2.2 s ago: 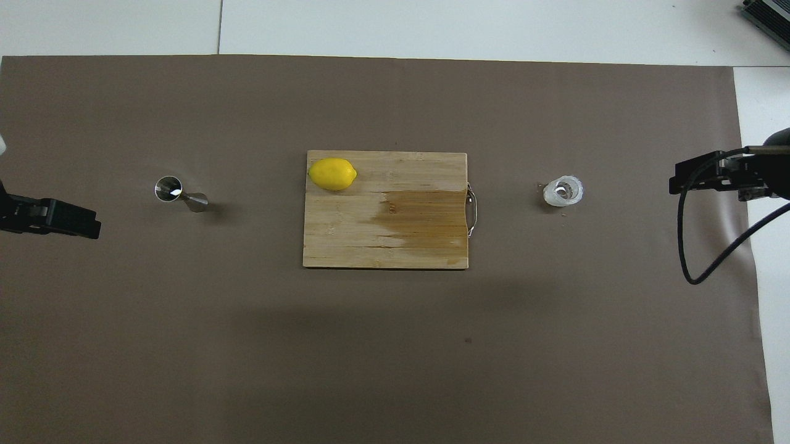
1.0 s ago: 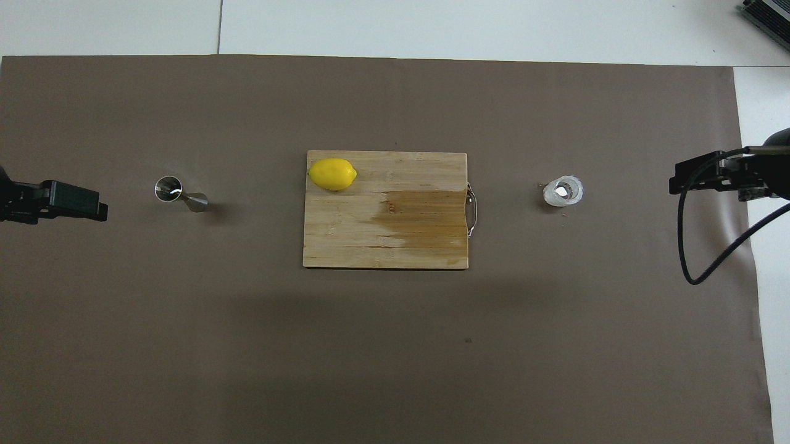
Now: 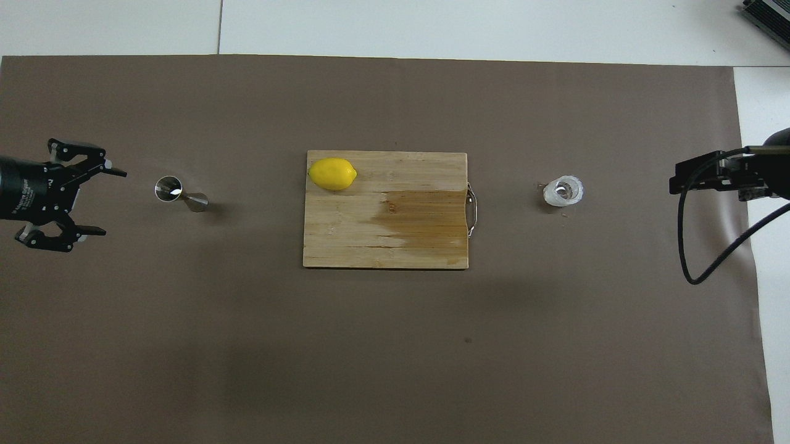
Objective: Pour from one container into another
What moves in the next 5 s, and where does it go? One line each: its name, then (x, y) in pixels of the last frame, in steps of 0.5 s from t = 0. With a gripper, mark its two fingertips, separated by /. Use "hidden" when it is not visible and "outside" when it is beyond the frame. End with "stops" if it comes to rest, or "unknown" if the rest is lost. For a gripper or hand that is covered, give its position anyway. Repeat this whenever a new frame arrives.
robot's left gripper: (117, 174)/(97, 227) (118, 166)/(124, 220) (105, 176)/(112, 232) (92, 187)/(99, 242) (85, 172)/(113, 215) (126, 176)/(159, 209) (137, 179)/(173, 210) (148, 178)/(184, 207) stops

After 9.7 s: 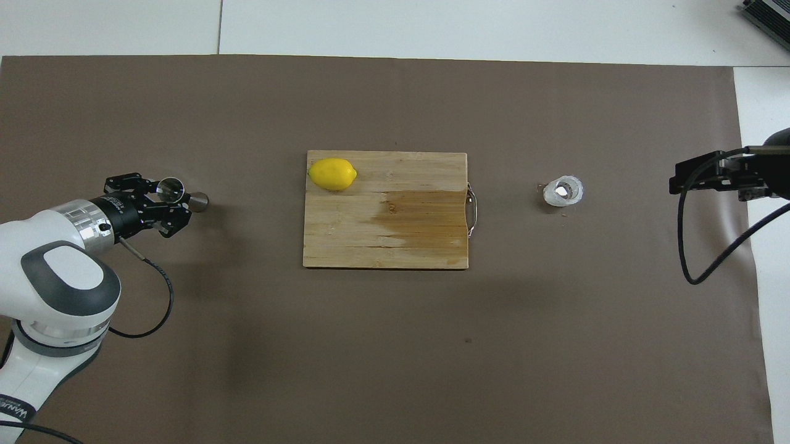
metal jigger: (181, 195) (180, 195) (180, 183) (214, 174) (254, 170) (339, 180) (411, 185) (439, 188) (448, 196) (451, 203) (450, 203)
robot's left gripper: (168, 182)/(186, 195) (168, 182)/(185, 195) (169, 170)/(186, 183) (216, 158)/(232, 175) (284, 154)/(299, 173) (362, 169)/(377, 189) (413, 168)/(428, 186) (443, 172)/(459, 189) (450, 183)/(465, 200) (448, 189)/(462, 205) (444, 192)/(458, 208)

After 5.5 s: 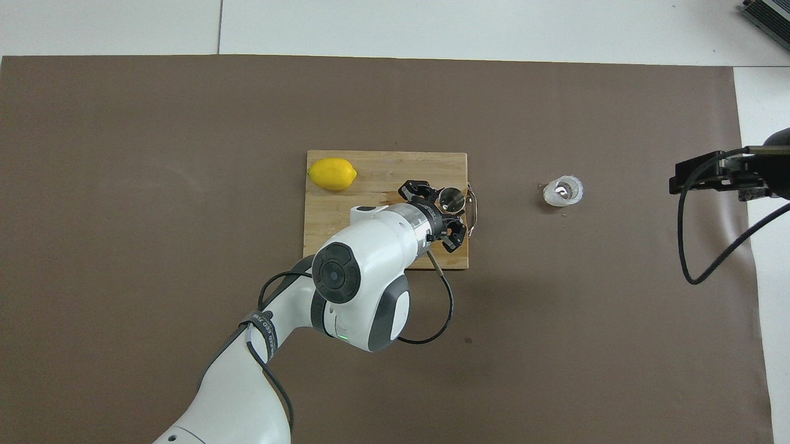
robot's left gripper: (437, 187)/(462, 215) (435, 181)/(466, 217) (404, 155)/(437, 196) (339, 139)/(359, 189) (260, 126)/(267, 180) (184, 116)/(171, 170) (108, 109)/(69, 152) (112, 164)/(47, 170) (128, 195)/(62, 195) (118, 194)/(52, 195) (121, 194)/(55, 195)
robot's right gripper: (741, 192)/(674, 186) (741, 192)/(674, 186) (741, 193)/(674, 187) (734, 188)/(672, 203) (699, 166)/(659, 206) (653, 172)/(635, 215) (610, 174)/(602, 216) (573, 169)/(567, 210) (559, 170)/(553, 210) (558, 170)/(552, 209) (552, 177)/(549, 199)

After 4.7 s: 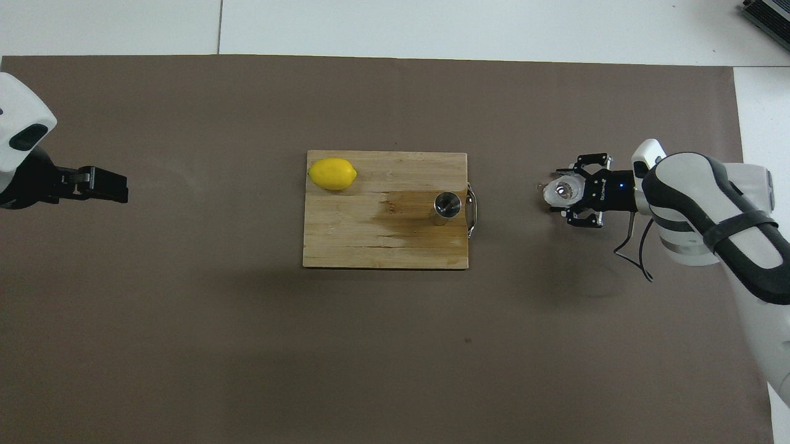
small clear cup: (563, 191) (559, 178) (530, 177) (506, 184) (490, 186) (473, 191) hidden hidden hidden hidden hidden
robot's right gripper: (557, 173)/(551, 207) (548, 168)/(544, 191) (519, 171)/(513, 195) (506, 178)/(500, 202) (491, 175)/(485, 201) (484, 174)/(481, 201) (480, 174)/(479, 200) (479, 179)/(480, 205) (479, 180)/(480, 206) (480, 179)/(479, 206) (477, 184)/(473, 211)

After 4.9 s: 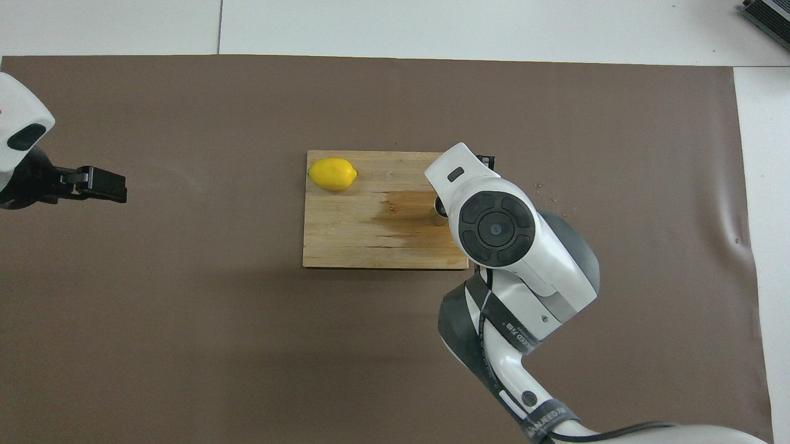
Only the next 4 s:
small clear cup: hidden (479, 190) (512, 185) (544, 184) (562, 189) (565, 196) stops
robot's right gripper: (479, 182)/(476, 208) (487, 179)/(482, 205) (518, 172)/(513, 198) (548, 175)/(543, 200) (556, 184)/(552, 206) (564, 180)/(558, 214) (571, 174)/(559, 216) (604, 199)/(578, 234) (627, 216)/(582, 229)

